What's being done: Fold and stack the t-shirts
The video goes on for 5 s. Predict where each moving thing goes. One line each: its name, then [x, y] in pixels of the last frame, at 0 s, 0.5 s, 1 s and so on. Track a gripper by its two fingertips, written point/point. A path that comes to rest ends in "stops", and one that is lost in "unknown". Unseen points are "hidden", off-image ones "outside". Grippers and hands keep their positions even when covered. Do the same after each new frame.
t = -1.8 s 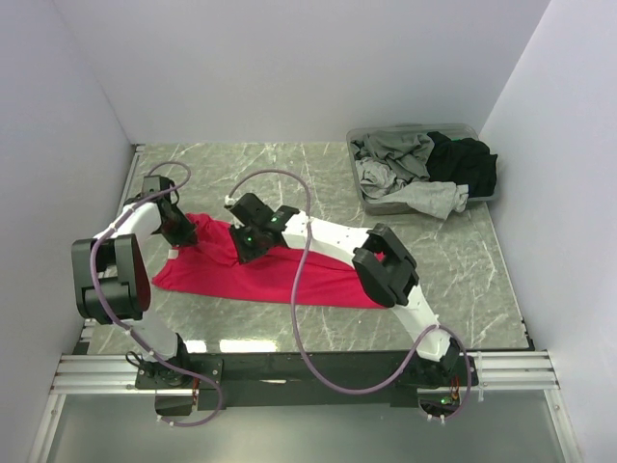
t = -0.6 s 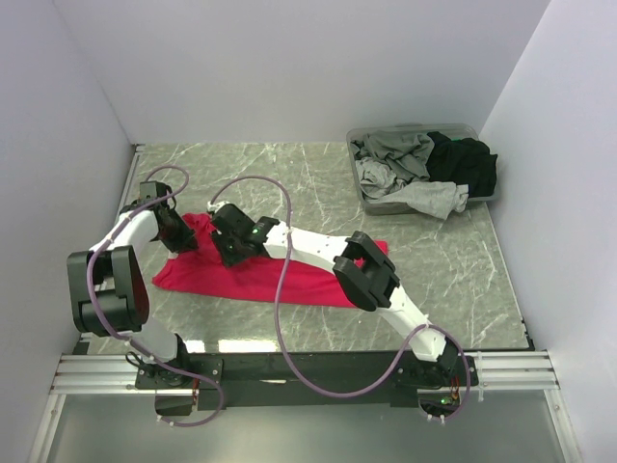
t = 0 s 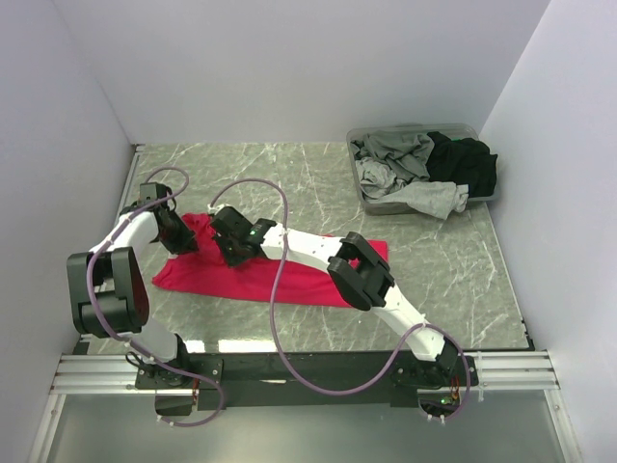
robot's left gripper: [196, 249]/[197, 248] [194, 257]/[196, 256] [188, 269]/[201, 255] [204, 275]/[212, 267] [210, 277]/[214, 273] [212, 273]/[212, 273] [209, 278]/[209, 278] [203, 286]/[214, 274] [178, 222]/[188, 208] [197, 216]/[207, 205] [203, 225]/[214, 216]
robot's right gripper: [229, 262]/[229, 262] [241, 255]/[241, 255] [253, 265]/[253, 265] [258, 260]/[258, 260] [258, 261]/[258, 261] [258, 263]/[258, 263] [261, 266]/[261, 266] [263, 272]/[267, 270] [291, 238]/[297, 235] [311, 248]/[316, 246] [313, 250]/[318, 249]

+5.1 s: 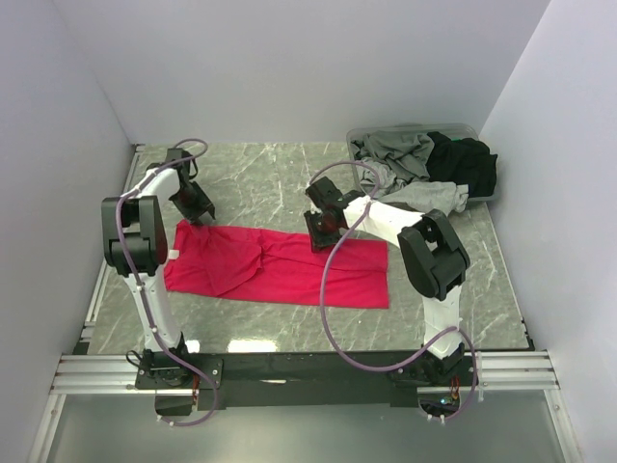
robot's left gripper: [204, 225]/[213, 219] [203, 228]/[206, 226] [199, 216]/[199, 216] [190, 210]/[192, 208] [199, 229]/[207, 224] [202, 232]/[202, 231] [189, 223]/[189, 223] [184, 246]/[186, 243] [169, 246]/[177, 235] [176, 238]/[182, 228] [181, 227]/[184, 222]

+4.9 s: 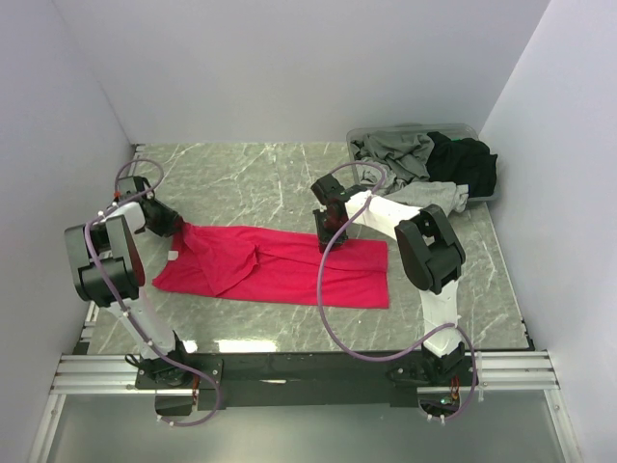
robot's left gripper: [180, 228]/[184, 223] [183, 223]/[183, 223] [177, 219]/[177, 219] [173, 218]/[173, 218] [167, 216]/[169, 214] [154, 202]/[161, 192] [184, 206]/[191, 197] [188, 215]/[195, 206] [184, 215]/[191, 206] [183, 215]/[190, 206] [178, 216]/[184, 206]
robot's right gripper: [322, 250]/[327, 250] [322, 250]/[327, 250] [323, 250]/[327, 250] [323, 249]/[328, 249] [323, 249]/[328, 249] [320, 237]/[326, 236] [270, 255]/[276, 253] [257, 258]/[264, 256] [248, 252]/[257, 250] [251, 258]/[254, 257] [259, 258]/[259, 258]

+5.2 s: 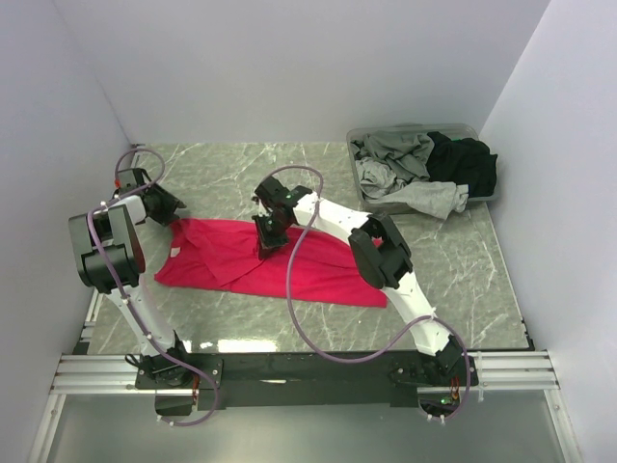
robot's left gripper: [178, 215]/[184, 206] [175, 211]/[182, 201] [181, 207]/[187, 196] [186, 219]/[193, 209] [187, 219]/[193, 209] [185, 220]/[191, 209] [183, 220]/[189, 210] [183, 221]/[189, 210] [180, 222]/[187, 211] [164, 201]/[173, 187] [209, 232]/[219, 219]
robot's right gripper: [261, 259]/[261, 259] [259, 249]/[270, 246] [215, 279]/[225, 273] [217, 289]/[227, 284] [216, 283]/[224, 279] [223, 280]/[223, 280] [225, 278]/[225, 278] [231, 285]/[231, 285] [228, 284]/[237, 278] [301, 229]/[311, 228] [341, 242]/[350, 241]

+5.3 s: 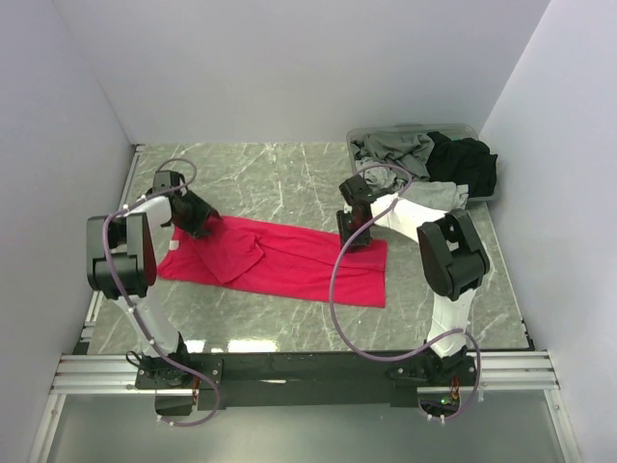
red t-shirt: [272, 259] [267, 259] [262, 259] [262, 259] [262, 259] [258, 255] [254, 253] [254, 253] [253, 252] [249, 248] [247, 247]
robot's left gripper: [211, 233]/[221, 219] [215, 208]/[226, 197] [215, 206]/[227, 195] [200, 204]/[216, 192] [212, 237]/[227, 224] [214, 226]/[229, 215] [213, 216]/[229, 207] [207, 219]/[225, 210] [212, 219]/[230, 211] [219, 207]/[238, 202] [218, 204]/[239, 197]
robot's right gripper: [342, 251]/[351, 250] [333, 257]/[341, 257] [314, 281]/[322, 279] [335, 276]/[344, 274] [344, 297]/[352, 295] [329, 309]/[337, 307] [304, 318]/[312, 315] [308, 305]/[315, 301] [299, 308]/[306, 305] [277, 313]/[284, 309] [278, 301]/[287, 296]

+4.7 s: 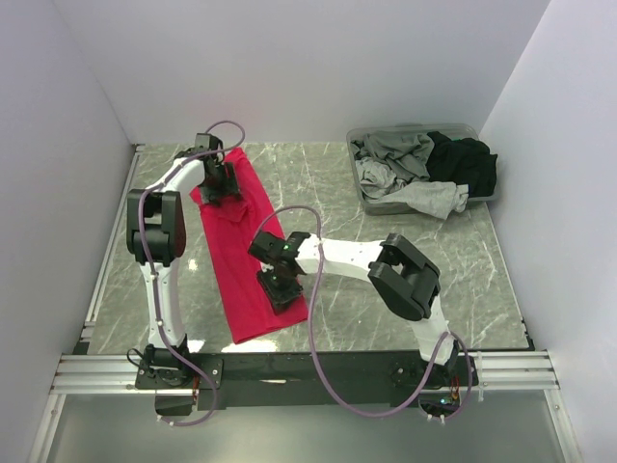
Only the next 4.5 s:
robot's left gripper: [220, 205]/[238, 200] [211, 190]/[232, 181] [214, 279]/[236, 269] [217, 304]/[237, 291] [214, 326]/[234, 313] [220, 335]/[234, 325] [230, 339]/[242, 330] [239, 343]/[246, 337] [233, 347]/[240, 341] [237, 344]/[237, 344]
robot's right gripper: [276, 313]/[283, 309] [301, 293]/[310, 289] [308, 310]/[316, 306] [304, 314]/[312, 310] [302, 315]/[309, 311] [305, 316]/[306, 315] stops

